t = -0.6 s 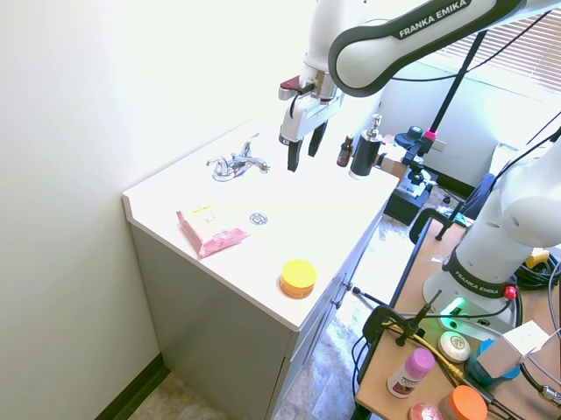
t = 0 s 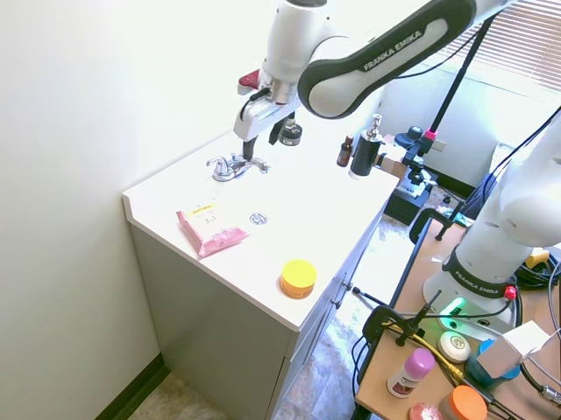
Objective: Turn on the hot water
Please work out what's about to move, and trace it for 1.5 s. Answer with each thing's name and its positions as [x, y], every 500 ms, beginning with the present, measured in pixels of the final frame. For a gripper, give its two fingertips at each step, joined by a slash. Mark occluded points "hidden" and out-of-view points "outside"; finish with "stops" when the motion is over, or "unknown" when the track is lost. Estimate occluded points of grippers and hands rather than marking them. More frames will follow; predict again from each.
robot gripper: [247, 160]/[272, 144] [212, 156]/[238, 140] [206, 160]/[231, 143] [221, 168]/[245, 152]

